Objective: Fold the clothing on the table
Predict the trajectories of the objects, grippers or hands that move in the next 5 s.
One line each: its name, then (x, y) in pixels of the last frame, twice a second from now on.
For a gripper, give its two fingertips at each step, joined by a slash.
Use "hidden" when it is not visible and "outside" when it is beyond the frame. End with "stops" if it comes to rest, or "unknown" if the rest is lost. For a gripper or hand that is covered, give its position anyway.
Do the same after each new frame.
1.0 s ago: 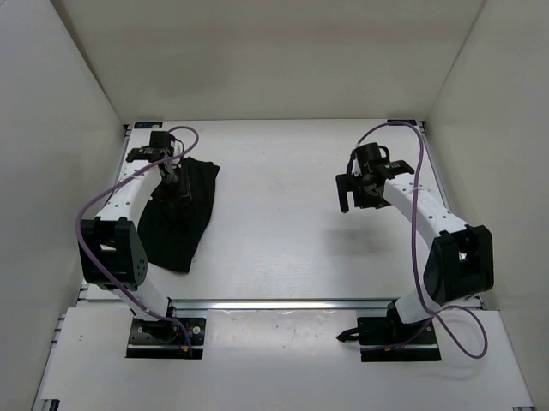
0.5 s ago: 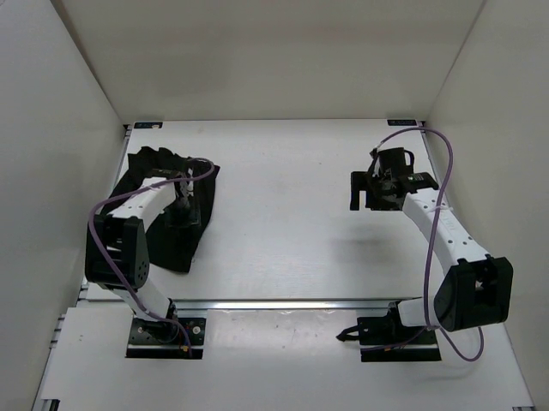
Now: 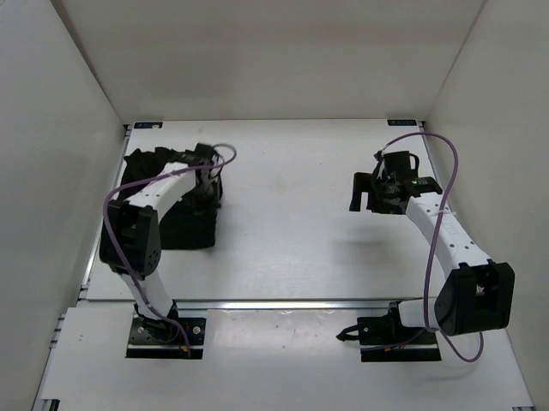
black pleated skirt: (170, 199) (224, 205) (269, 212) (267, 222) (269, 213) (291, 167) (302, 186) (310, 198) (288, 153) (281, 196) (285, 228)
left gripper: (218, 206)/(196, 212) (229, 216)/(217, 220) (237, 227)/(234, 231) (235, 245)/(232, 249) (237, 224)/(234, 228) (233, 136)/(230, 140) (234, 154)/(232, 159) (236, 167)/(234, 171) (238, 132)/(235, 137) (235, 226)/(231, 231) (238, 257)/(233, 264)
right gripper: (353, 212)/(376, 212) (352, 215)/(376, 221) (347, 218)/(371, 229) (332, 219)/(345, 234) (334, 218)/(338, 223) (334, 144)/(337, 149) (347, 156)/(350, 161) (359, 161)/(361, 167) (348, 122)/(351, 128) (345, 221)/(350, 227) (343, 254)/(354, 264)

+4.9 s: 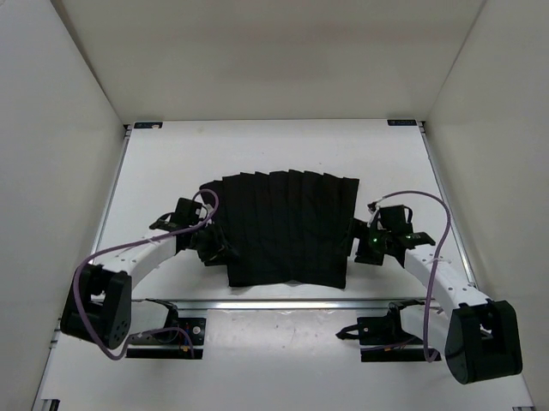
black pleated skirt: (285, 228) (284, 230) (283, 228) (291, 218) (295, 211) (293, 209) (295, 206) (290, 200) (279, 200) stops
left gripper: (239, 254)/(233, 261) (234, 269)/(230, 274) (233, 267)/(230, 271) (234, 225)/(230, 229) (227, 201)/(221, 208) (225, 214)/(219, 221) (237, 226)/(233, 229) (252, 225)/(248, 229) (249, 227)/(244, 230) (246, 228)/(241, 234) (234, 220)/(228, 227)
right gripper: (343, 251)/(355, 261) (342, 268)/(348, 274) (341, 267)/(344, 271) (347, 224)/(351, 228) (358, 204)/(369, 216) (367, 222)/(378, 235) (361, 216)/(365, 221) (320, 180)/(325, 183) (260, 193)/(266, 196) (268, 188)/(285, 189) (297, 174)/(317, 178)

